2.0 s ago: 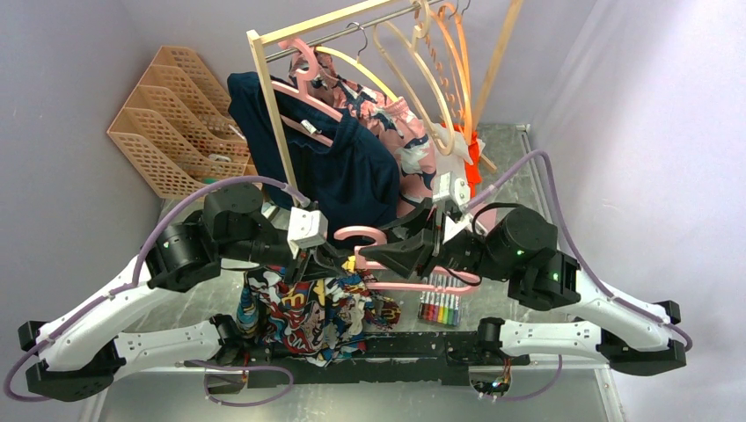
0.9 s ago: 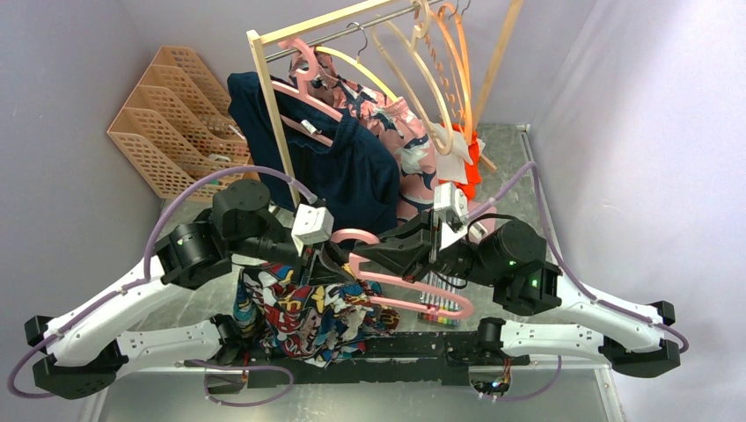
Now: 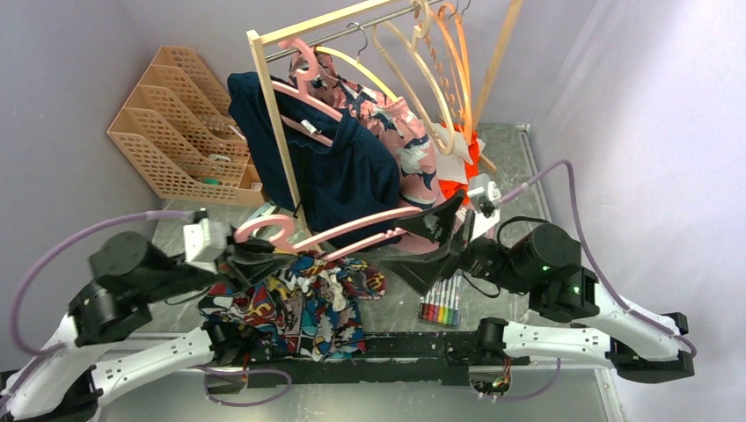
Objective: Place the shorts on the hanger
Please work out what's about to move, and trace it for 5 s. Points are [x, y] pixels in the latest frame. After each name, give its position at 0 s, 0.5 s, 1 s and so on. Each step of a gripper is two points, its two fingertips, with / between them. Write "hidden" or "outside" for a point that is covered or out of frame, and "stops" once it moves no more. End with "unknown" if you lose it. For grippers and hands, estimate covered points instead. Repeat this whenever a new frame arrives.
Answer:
pink plastic hanger: [298, 259] [259, 246] [263, 243] [252, 239] [245, 241] [239, 246] [275, 253] [293, 264] [307, 268] [320, 271] [329, 273]
colorful comic-print shorts: [295, 303] [280, 298] [280, 295] [280, 288] [293, 291] [309, 262] [308, 279] [321, 291] [326, 289] [331, 286] [335, 285]
robot's left gripper: [296, 251]/[297, 255] [256, 245]/[257, 248] [260, 240]/[261, 243] [253, 233]/[254, 237] [246, 230]/[247, 234] [248, 233]/[249, 237] [276, 245]/[277, 248] [292, 261]/[292, 265] [296, 264]/[297, 267] [312, 266]/[312, 269] [323, 268]/[324, 271]
robot's right gripper: [379, 257]/[393, 221] [383, 262]/[407, 244] [349, 280]/[367, 270] [360, 240]/[360, 240] [373, 243]/[373, 243] [426, 198]/[426, 198] [422, 212]/[422, 212] [430, 220]/[430, 220] [433, 221]/[433, 221] [415, 223]/[415, 223] [439, 215]/[439, 215]

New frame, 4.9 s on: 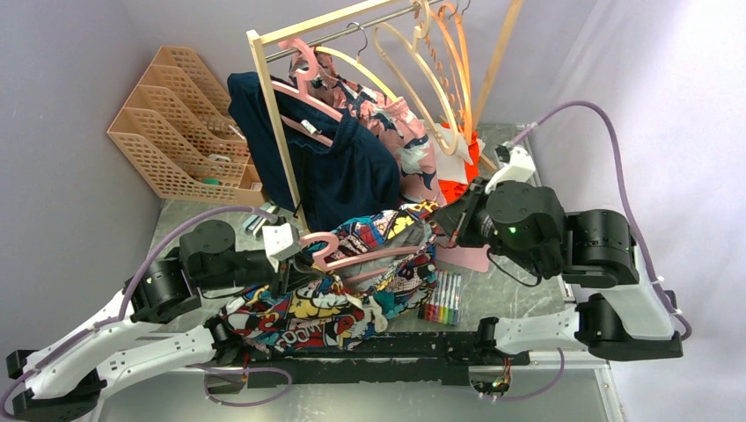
pink plastic hanger: [330, 274] [326, 263] [327, 260] [328, 261] [324, 260] [323, 260] [323, 258] [322, 252] [322, 246] [321, 245] [331, 244]
colorful comic-print shorts: [335, 284] [335, 286] [337, 287] [339, 287] [338, 284] [338, 283] [338, 281] [336, 277] [336, 272] stops
robot's left gripper: [324, 270]/[325, 273] [318, 253]/[319, 256] [326, 254]/[326, 257] [327, 257]/[327, 260] [322, 256]/[322, 259] [324, 256]/[325, 259] [327, 254]/[328, 257] [319, 248]/[320, 251] [321, 242]/[322, 245] [320, 241]/[322, 244] [330, 242]/[331, 244]
robot's right gripper: [435, 213]/[435, 213] [399, 234]/[399, 234] [359, 240]/[361, 240] [345, 268]/[363, 256] [385, 230]/[401, 217] [361, 234]/[376, 224] [346, 247]/[355, 240] [350, 234]/[366, 218] [357, 236]/[381, 221] [370, 225]/[371, 225] [346, 241]/[346, 241]

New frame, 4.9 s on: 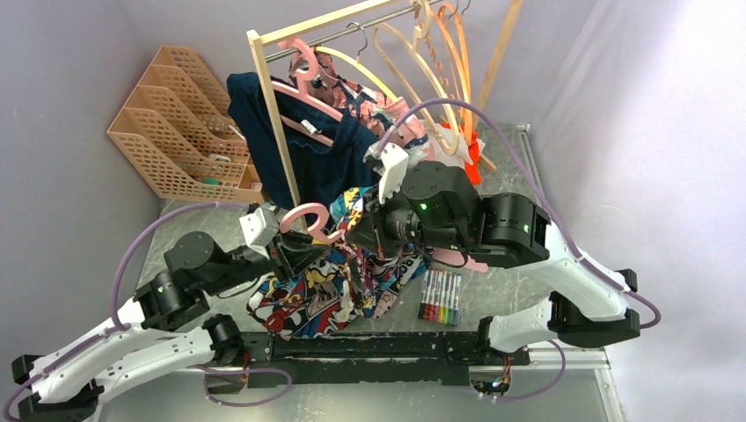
pink plastic hanger: [331, 244] [331, 248] [336, 259] [339, 273] [343, 277] [359, 271] [365, 264] [368, 260] [372, 265] [377, 267] [371, 268]
colorful comic-print shorts: [339, 268] [345, 274] [354, 279] [363, 293] [371, 304] stops
robot's left gripper: [330, 243]/[331, 245] [330, 244]/[331, 247] [330, 252]/[331, 255] [344, 276]/[344, 279] [348, 280]/[348, 284] [333, 254]/[331, 291] [280, 230]/[287, 259] [301, 238]/[306, 261] [292, 247]/[294, 257] [272, 239]/[281, 269] [319, 223]/[316, 271]
robot's right gripper: [348, 236]/[348, 236] [338, 275]/[350, 261] [359, 254]/[372, 227] [334, 272]/[342, 239] [334, 266]/[334, 266] [354, 257]/[355, 256] [363, 247]/[364, 246] [361, 247]/[361, 247] [369, 247]/[369, 246] [376, 245]/[377, 245] [360, 248]/[360, 248]

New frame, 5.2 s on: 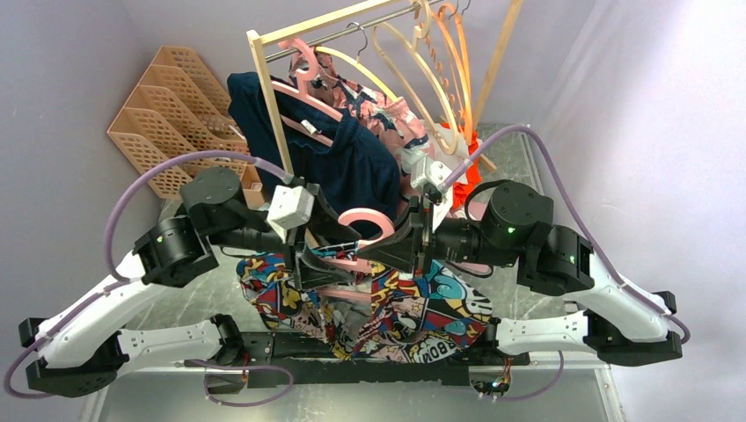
pink plastic hanger: [365, 269] [358, 266] [350, 263] [338, 262] [323, 261] [310, 262] [313, 258] [319, 258] [327, 262] [344, 267] [346, 265]
colorful comic-print shorts: [367, 301] [363, 298] [359, 295] [354, 291] [346, 285] [338, 286] [338, 287] [339, 289] [344, 293] [352, 298] [356, 298]
robot's left gripper: [359, 241]/[353, 280] [356, 252]/[351, 281] [352, 262]/[352, 264] [322, 260]/[322, 262] [318, 261]/[318, 263] [307, 263]/[307, 265] [313, 257]/[313, 259] [310, 259]/[310, 261] [325, 264]/[325, 266] [339, 266]/[339, 268] [344, 266]/[344, 268]
robot's right gripper: [358, 248]/[359, 247] [355, 247]/[355, 247] [349, 250]/[352, 241] [374, 248]/[382, 226] [384, 235]/[384, 235] [399, 235]/[411, 219] [370, 241]/[379, 216] [379, 240]/[386, 224] [348, 246]/[356, 218] [334, 251]/[341, 225] [329, 243]/[329, 242]

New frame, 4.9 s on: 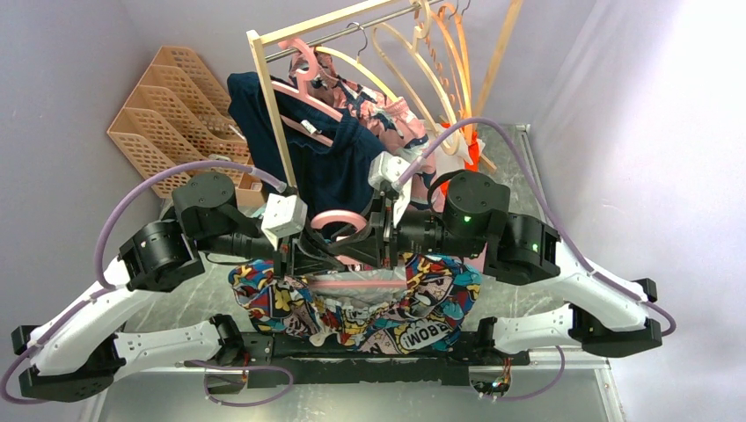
pink plastic hanger: [345, 265] [351, 265] [351, 266] [350, 264] [354, 264] [357, 265] [367, 255] [361, 231] [374, 244] [380, 257] [379, 264]
colorful comic-print shorts: [356, 298] [359, 298] [361, 299] [362, 300] [364, 300] [365, 301] [364, 289] [350, 286] [382, 296] [398, 304] [394, 307]
robot's left gripper: [344, 266]/[344, 268] [342, 247]/[338, 278] [347, 258]/[347, 267] [346, 265]/[345, 267] [351, 266]/[351, 268] [351, 264]/[350, 268] [287, 200]/[282, 272] [184, 192]/[192, 274] [269, 201]/[284, 242] [303, 221]/[310, 261] [316, 253]/[317, 266]
robot's right gripper: [329, 244]/[331, 238] [339, 243]/[339, 242] [337, 243]/[337, 242] [346, 258]/[352, 232] [350, 264]/[355, 244] [353, 258]/[353, 258] [352, 251]/[352, 251] [354, 213]/[354, 213] [377, 232]/[377, 232] [375, 254]/[375, 254] [373, 258]/[373, 258]

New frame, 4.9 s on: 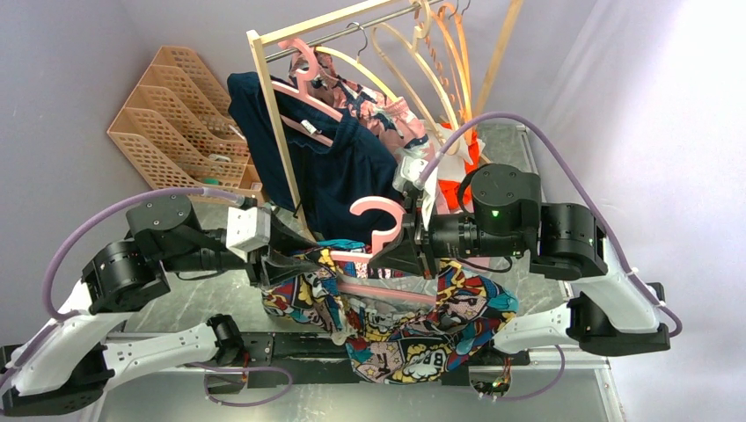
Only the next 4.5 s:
pink plastic hanger: [379, 263] [382, 268] [396, 264] [385, 264] [367, 264] [358, 260] [346, 258] [320, 259] stops
colorful comic-print shorts: [394, 307] [393, 310] [395, 308] [391, 309] [379, 309] [371, 306] [362, 303] [344, 300] stops
robot's left gripper: [318, 251]/[319, 267] [298, 261]/[299, 271] [280, 253]/[284, 290] [271, 220]/[277, 271] [347, 228]/[343, 272] [348, 242]/[345, 272] [342, 258]/[342, 260] [311, 265]/[311, 267] stops
robot's right gripper: [372, 258]/[372, 258] [373, 261]/[373, 261] [396, 254]/[397, 254] [375, 257]/[375, 257] [356, 256]/[356, 256] [354, 252]/[354, 252] [350, 262]/[355, 240] [404, 252]/[411, 228] [401, 251]/[402, 249] [401, 249]/[407, 232]

